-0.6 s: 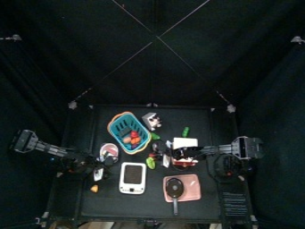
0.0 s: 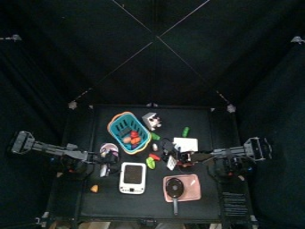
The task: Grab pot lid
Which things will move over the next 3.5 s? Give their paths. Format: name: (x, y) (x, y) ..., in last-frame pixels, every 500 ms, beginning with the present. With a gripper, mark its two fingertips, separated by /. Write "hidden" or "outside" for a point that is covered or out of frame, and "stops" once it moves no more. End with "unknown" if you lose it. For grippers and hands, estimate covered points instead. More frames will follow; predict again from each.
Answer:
robot's left gripper: (123, 162)/(121, 173) (126, 152)/(125, 163) (125, 150)/(124, 161) stops
robot's right gripper: (159, 161)/(161, 155) (168, 177)/(172, 172) (173, 186)/(179, 183) (171, 189)/(178, 183) (170, 191)/(178, 184) stops

